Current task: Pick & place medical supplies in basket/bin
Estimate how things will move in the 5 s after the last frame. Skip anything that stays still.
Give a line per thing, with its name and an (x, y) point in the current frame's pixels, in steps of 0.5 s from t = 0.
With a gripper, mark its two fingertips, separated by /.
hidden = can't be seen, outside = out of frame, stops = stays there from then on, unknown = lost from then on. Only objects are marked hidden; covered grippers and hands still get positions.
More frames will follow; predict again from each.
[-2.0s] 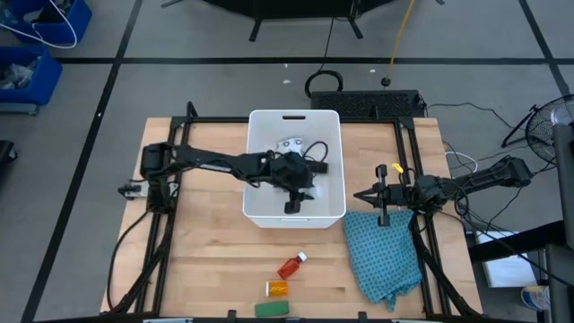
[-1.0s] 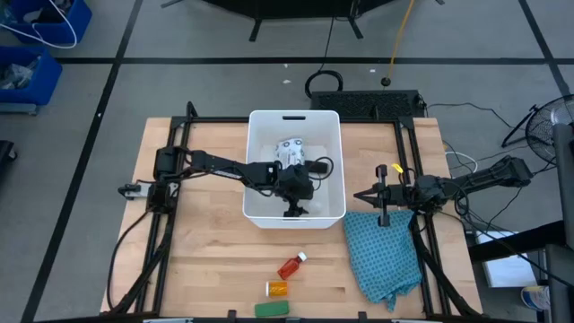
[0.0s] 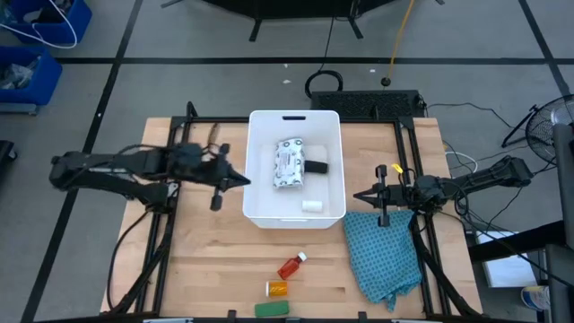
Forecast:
red bottle with white cap: (291, 266) (291, 266) (291, 266) (291, 266) (291, 266) (291, 266) (291, 266) (291, 266) (291, 266) (301, 270) (311, 274)
robot's left gripper: (251, 181)/(251, 181) (235, 182)/(235, 183) (234, 190)/(234, 191) stops
robot's right gripper: (355, 194)/(355, 194) (355, 194)/(355, 194) (355, 194)/(355, 194) (353, 195)/(353, 195) (320, 236)/(320, 236) (301, 266)/(296, 254) (299, 273)/(292, 259) (301, 268)/(294, 255) (301, 265)/(296, 257) (299, 263)/(296, 256) (319, 269)/(314, 261)

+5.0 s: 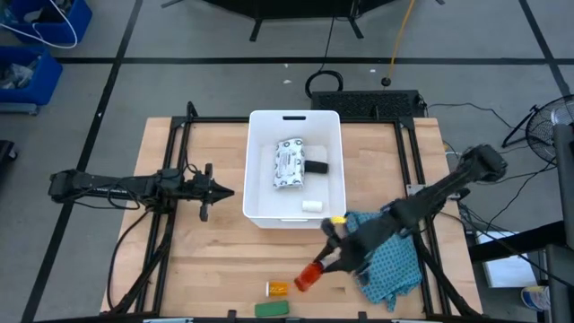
red bottle with white cap: (311, 274) (329, 238) (346, 203) (348, 176) (317, 160) (289, 167) (288, 186) (291, 190) (293, 193) stops
robot's right gripper: (319, 269)/(314, 261) (350, 218)/(347, 209) (361, 196)/(360, 188) (361, 184)/(361, 177) (323, 168)/(324, 160) (295, 171)/(296, 164) (298, 191)/(296, 185) (301, 193)/(300, 187) (299, 193)/(297, 183) (302, 177)/(301, 167) (332, 184)/(332, 184)

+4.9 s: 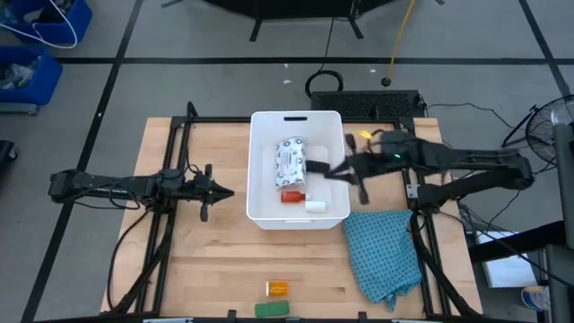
robot's left gripper: (234, 193)/(234, 194) (234, 193)/(234, 194) (234, 193)/(234, 194) (233, 199)/(233, 201) (233, 225)/(232, 226) (245, 261)/(245, 262) (265, 278)/(265, 281) (273, 274)/(268, 300) (276, 280)/(272, 306) (277, 275)/(273, 299) (273, 277)/(270, 295)
robot's right gripper: (325, 177)/(325, 176) (353, 187)/(353, 187) (356, 191)/(356, 191) (356, 193)/(356, 193) (356, 193)/(356, 193) (356, 192)/(356, 192) (355, 188)/(355, 188) stops

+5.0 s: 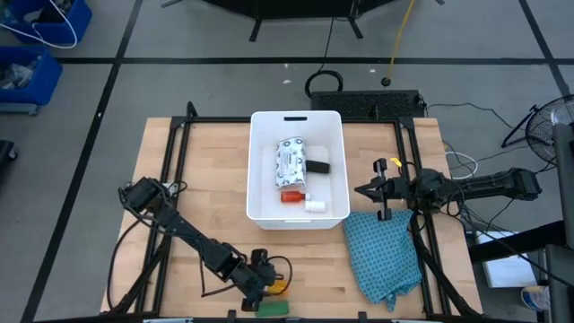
orange pill bottle: (276, 286) (275, 291) (244, 232) (219, 183) (221, 170) (236, 160) (292, 168) (316, 176) (319, 185) (321, 195) (322, 199)
robot's left gripper: (273, 277)/(270, 295) (274, 282)/(270, 295) (241, 225)/(241, 241) (214, 176)/(220, 189) (214, 172)/(220, 183) (234, 149)/(239, 164) (305, 157)/(307, 169) (311, 179)/(312, 189) (308, 187)/(309, 197) (309, 186)/(309, 202) (293, 162)/(293, 182)

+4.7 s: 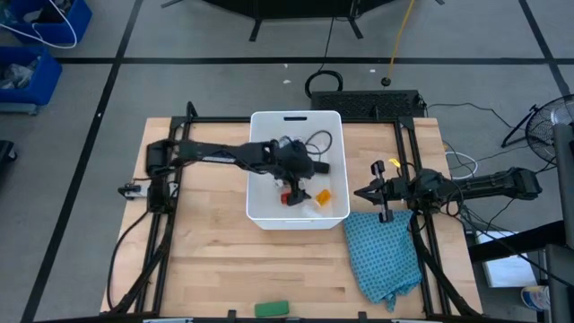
robot's left gripper: (310, 179)/(310, 198) (261, 166)/(261, 177) (245, 205)/(245, 206) (242, 211)/(242, 211) stops
robot's right gripper: (355, 192)/(355, 192) (355, 192)/(355, 192) (355, 192)/(355, 192) (356, 191)/(356, 191) (356, 191)/(356, 191) (343, 207)/(343, 207) (304, 264)/(304, 264) (283, 286)/(283, 286) (279, 291)/(279, 291) (334, 271)/(334, 271) (368, 208)/(368, 208)

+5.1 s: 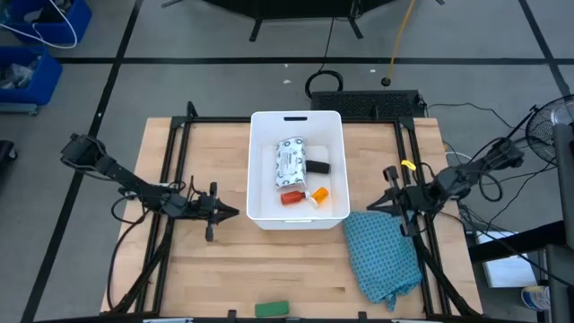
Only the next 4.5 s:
green bandage roll: (272, 309) (272, 309) (272, 309) (272, 309) (272, 309) (272, 309) (272, 308) (268, 305) (240, 265) (214, 205)
robot's left gripper: (240, 212)/(240, 214) (239, 222)/(238, 224) (244, 255)/(244, 255) (262, 290)/(261, 294) (267, 293)/(262, 317) (271, 295)/(266, 321) (271, 297)/(266, 321) (268, 303)/(265, 313) (245, 276)/(243, 282) (213, 194)/(213, 200)

